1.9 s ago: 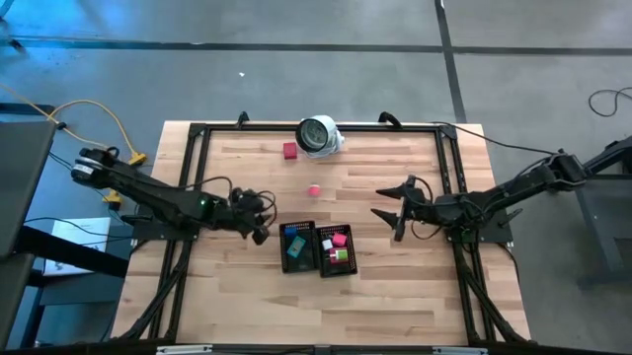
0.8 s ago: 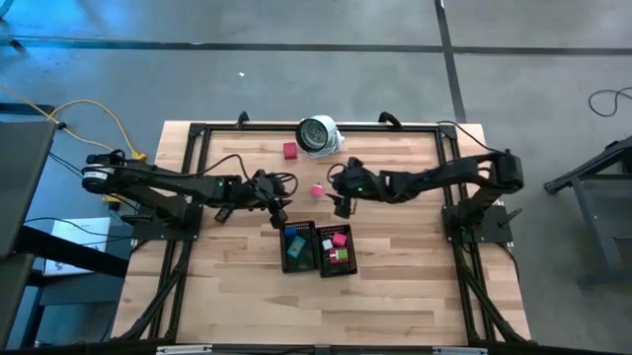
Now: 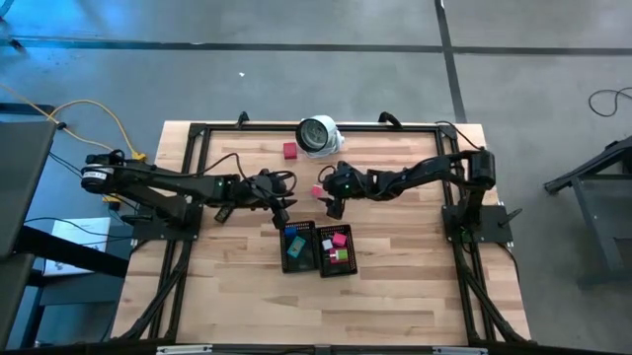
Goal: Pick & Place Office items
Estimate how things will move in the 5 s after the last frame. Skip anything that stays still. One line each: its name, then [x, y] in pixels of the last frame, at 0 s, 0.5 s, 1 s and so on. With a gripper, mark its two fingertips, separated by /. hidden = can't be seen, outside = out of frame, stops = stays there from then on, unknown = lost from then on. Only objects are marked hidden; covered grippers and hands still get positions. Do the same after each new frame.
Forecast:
small pink bottle with white cap: [317, 190] [317, 190] [315, 192] [314, 191] [314, 191] [316, 189] [324, 193] [332, 208] [333, 215] [330, 214] [324, 211]
robot's left gripper: [293, 194]/[296, 200] [294, 194]/[297, 200] [295, 195]/[297, 202] [294, 196]/[297, 202] [294, 196]/[297, 202] [294, 196]/[297, 202] [300, 191]/[303, 197] [320, 210]/[320, 217] [325, 210]/[325, 218] stops
robot's right gripper: [319, 198]/[323, 184] [317, 196]/[320, 182] [317, 201]/[321, 188] [312, 197]/[316, 183] [313, 193]/[315, 186] [315, 188]/[317, 181] [322, 198]/[324, 190] [333, 213]/[336, 206] [337, 220]/[340, 213] [331, 218]/[334, 211] [325, 216]/[327, 208]

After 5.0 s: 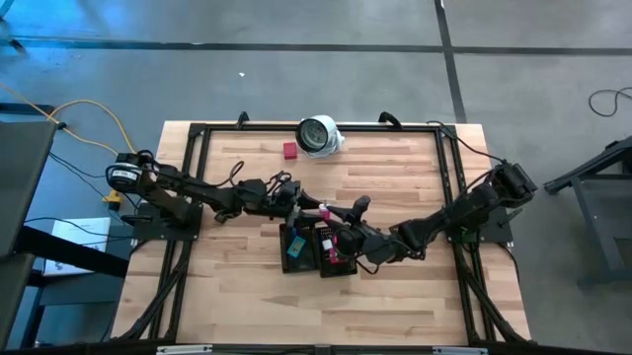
small pink bottle with white cap: [324, 211] [323, 212] [323, 211] [325, 210] [322, 225] [324, 220] [325, 216] stops
robot's left gripper: [326, 207]/[325, 219] [326, 208]/[326, 218] [327, 210]/[327, 216] [327, 210]/[327, 218] [326, 223]/[324, 231] [327, 214]/[326, 223] [328, 214]/[328, 224] [329, 215]/[328, 225] [330, 215]/[329, 224] [331, 213]/[329, 226] [330, 207]/[329, 225]
robot's right gripper: [325, 216]/[327, 208] [324, 218]/[326, 210] [325, 217]/[327, 210] [327, 226]/[332, 211] [337, 228]/[341, 209] [329, 225]/[330, 206] [326, 223]/[327, 205] [326, 223]/[327, 206] [326, 220]/[326, 212] stops

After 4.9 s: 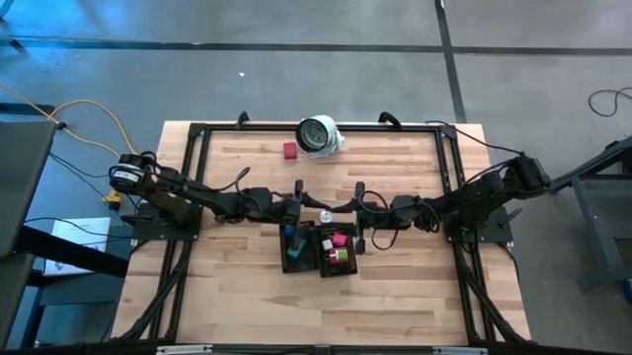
small pink bottle with white cap: [326, 217] [342, 220] [342, 229] [334, 238] stops
robot's left gripper: [330, 208]/[329, 226] [314, 204]/[313, 221] [296, 204]/[295, 221] [296, 205]/[295, 221] [296, 205]/[295, 221] [296, 205]/[295, 221] [296, 205]/[295, 221] [296, 205]/[295, 221] [296, 201]/[296, 217] [284, 162]/[291, 174] [290, 144]/[298, 154]
robot's right gripper: [326, 221]/[326, 213] [341, 223]/[341, 215] [342, 231]/[342, 225] [334, 241]/[334, 235] [333, 243]/[333, 237] [333, 244]/[334, 236] [333, 245]/[334, 237] [332, 246]/[333, 234] [335, 240]/[335, 225] [339, 214]/[344, 201] [341, 215]/[346, 201]

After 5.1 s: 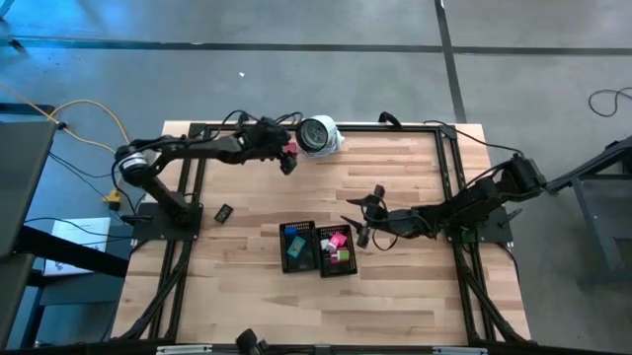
small red box: [289, 151] [289, 151] [289, 151] [290, 150] [287, 151] [281, 154] hidden hidden [275, 200] hidden [275, 200]
robot's left gripper: [289, 144]/[296, 154] [284, 141]/[292, 151] [281, 138]/[289, 147] [278, 140]/[286, 149] [276, 144]/[284, 153] [262, 157]/[270, 166] [260, 177]/[269, 187] [263, 175]/[272, 186] [270, 180]/[281, 185] [269, 202]/[281, 207] [270, 195]/[283, 197]

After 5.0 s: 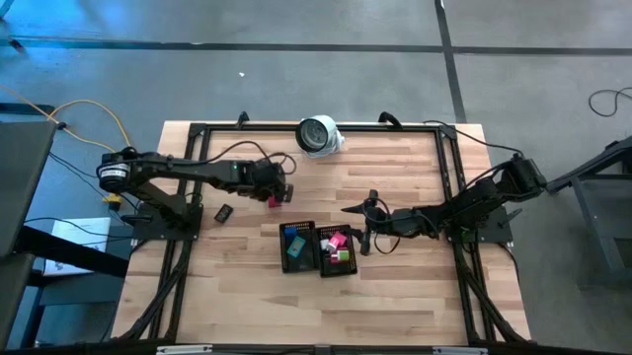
robot's left gripper: [270, 195]/[283, 197] [266, 195]/[279, 193] [267, 200]/[279, 196] [263, 198]/[277, 195] [265, 200]/[279, 197] [270, 199]/[284, 196] [265, 201]/[279, 198] [262, 206]/[275, 204] [263, 204]/[275, 202] [262, 193]/[274, 193] [260, 189]/[271, 189]
robot's right gripper: [338, 225]/[341, 211] [339, 234]/[340, 220] [346, 255]/[345, 240] [352, 261]/[350, 247] [354, 265]/[351, 251] [357, 270]/[353, 256] stops

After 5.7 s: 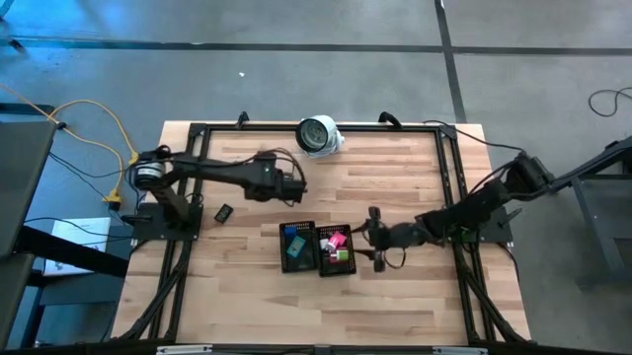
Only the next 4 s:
small red box: hidden hidden [284, 180] [313, 196] [318, 198] stops
robot's left gripper: [255, 167]/[268, 169] [249, 166]/[262, 170] [265, 174]/[277, 180] [308, 189]/[314, 201] [316, 193]/[320, 207] stops
robot's right gripper: [349, 249]/[348, 234] [347, 218]/[346, 204] [342, 222]/[340, 208] [342, 225]/[340, 212] [338, 207]/[341, 197] [319, 211]/[323, 202] [315, 202]/[320, 194] stops

